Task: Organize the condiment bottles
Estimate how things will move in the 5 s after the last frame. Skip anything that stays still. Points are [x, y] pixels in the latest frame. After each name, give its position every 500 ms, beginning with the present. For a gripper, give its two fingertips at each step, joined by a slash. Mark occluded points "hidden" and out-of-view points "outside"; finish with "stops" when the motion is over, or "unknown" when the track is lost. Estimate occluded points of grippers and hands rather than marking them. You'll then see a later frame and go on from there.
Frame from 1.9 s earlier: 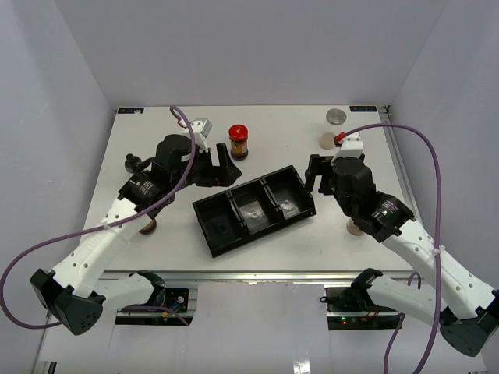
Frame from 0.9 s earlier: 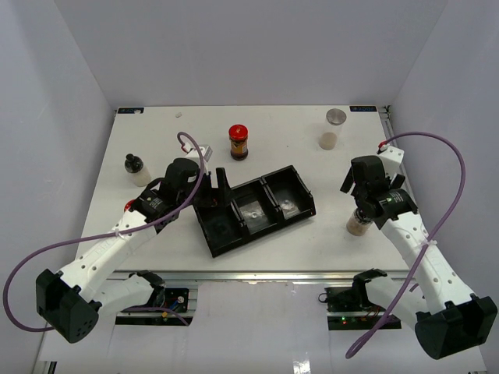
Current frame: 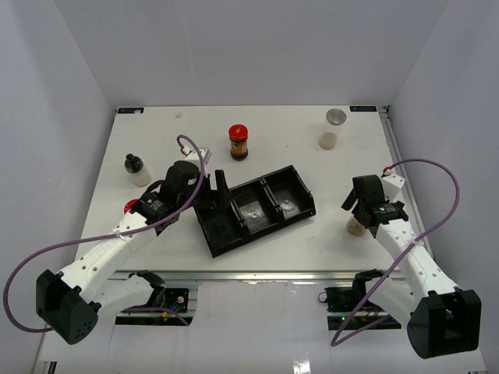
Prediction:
black-capped brown spice bottle: [360, 221] [360, 209] [330, 186] [295, 169] [289, 180] [285, 185] stops
robot's left gripper: [208, 195]/[232, 196] [207, 196]/[231, 197] [209, 192]/[233, 192] [192, 181]/[216, 175] [188, 175]/[211, 169] [169, 171]/[191, 160] [134, 175]/[152, 158] [131, 177]/[149, 161] [124, 177]/[142, 161] [127, 175]/[144, 162] [129, 171]/[143, 160]
robot's right gripper: [354, 206]/[379, 221] [359, 203]/[377, 211] [335, 170]/[355, 173] [288, 158]/[306, 154] [281, 173]/[298, 169] [275, 175]/[291, 170] [275, 177]/[291, 172] [271, 176]/[295, 168] [282, 159]/[307, 152] stops

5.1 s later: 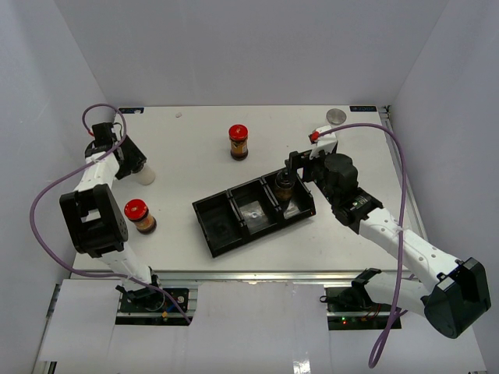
black-capped white spice bottle: [140, 169] [179, 142] [235, 152] [281, 177] hidden hidden hidden hidden hidden [292, 199] [292, 199]
robot's left gripper: [130, 172]/[144, 161] [164, 144]/[180, 137] [221, 147]/[241, 148] [267, 174]/[286, 183] [282, 185]/[300, 195] [288, 191]/[304, 200] [285, 192]/[302, 201] [283, 190]/[306, 202] [287, 176]/[313, 186] [177, 178]/[205, 167] [129, 202]/[151, 182]
robot's right gripper: [286, 160]/[311, 152] [290, 165]/[315, 158] [320, 157]/[348, 160] [339, 152]/[367, 160] [362, 151]/[390, 164] [381, 151]/[409, 166] [382, 152]/[410, 166] [383, 152]/[412, 166] [371, 151]/[400, 163] [346, 154]/[375, 161] [342, 156]/[370, 161]

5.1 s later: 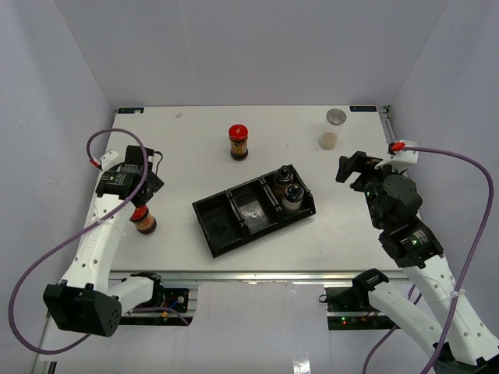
red-lidded sauce jar: [140, 216] [140, 216] [140, 216] [139, 216] [141, 213] [158, 198] [192, 192] [210, 195] [215, 205] stops
robot's left gripper: [129, 209]/[150, 189] [131, 217]/[149, 196] [129, 225]/[145, 204] [131, 223]/[144, 206] [131, 221]/[148, 206] [148, 197]/[169, 187] [176, 183]/[198, 178] [200, 200]/[222, 198] [203, 208]/[224, 206] stops

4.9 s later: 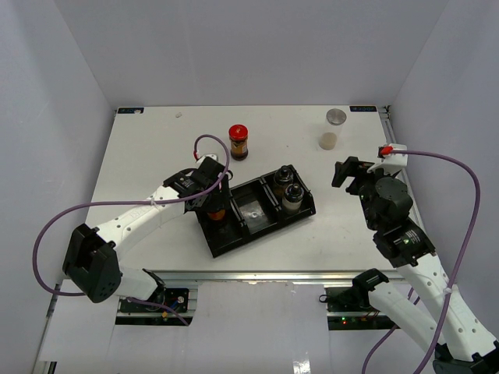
tall clear jar with silver lid: [332, 129] [332, 129] [332, 129] [332, 129] [332, 129] [332, 129] [332, 127] [328, 109] [287, 158] [263, 186] [253, 192]
robot's left gripper: [203, 206]/[225, 205] [211, 188]/[237, 187] [198, 155]/[225, 152] [161, 188]/[183, 178] [164, 184]/[186, 174] [167, 185]/[188, 175] [167, 186]/[188, 176] [165, 173]/[186, 163] [163, 170]/[185, 159] [163, 173]/[185, 163] [164, 176]/[186, 166]
robot's right gripper: [338, 162]/[367, 165] [333, 159]/[362, 162] [334, 123]/[361, 128] [331, 118]/[355, 121] [326, 114]/[349, 116] [323, 119]/[347, 120] [326, 120]/[346, 120] [321, 102]/[344, 98] [281, 148]/[300, 136] [252, 180]/[268, 167] [243, 187]/[260, 173]

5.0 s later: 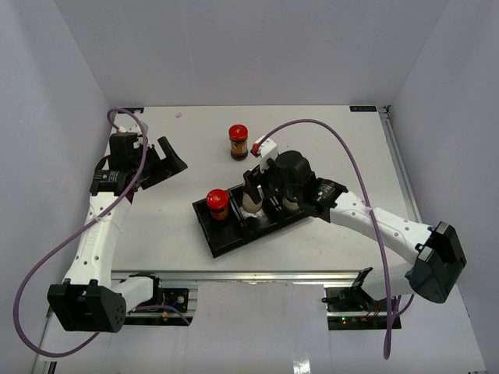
red-lidded sauce jar: [239, 142] [239, 142] [239, 142] [239, 142] [239, 142] [239, 142] [239, 142] [240, 143] [241, 143] [231, 140] [208, 136]
robot's left gripper: [164, 176]/[186, 166] [162, 175]/[184, 165] [162, 177]/[184, 166] [161, 176]/[184, 166] [170, 149]/[193, 142] [216, 119]/[237, 117] [230, 132]/[251, 135] [229, 133]/[250, 137] [233, 138]/[250, 142] [224, 135]/[242, 140] [197, 130]/[220, 132]
robot's right gripper: [243, 187]/[260, 173] [245, 194]/[261, 179] [242, 192]/[259, 179] [242, 192]/[260, 178] [244, 180]/[267, 164] [265, 168]/[293, 151] [277, 170]/[306, 153] [281, 168]/[310, 153] [283, 170]/[313, 154] stops

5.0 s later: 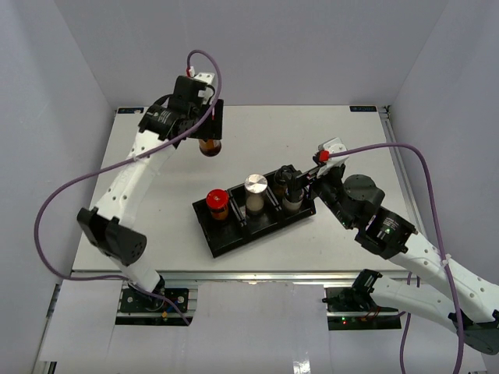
red-lidded sauce jar: [208, 136] [198, 165] [199, 198] [205, 214] [218, 225] [224, 222] [223, 225] stops
robot's left gripper: [197, 130]/[220, 132] [184, 171]/[206, 173] [186, 197]/[207, 199] [192, 207]/[213, 209] [207, 216]/[229, 222] [213, 213]/[235, 219] [213, 218]/[235, 223] [212, 221]/[233, 225] [213, 222]/[233, 226] [212, 221]/[236, 226] [214, 217]/[241, 221]

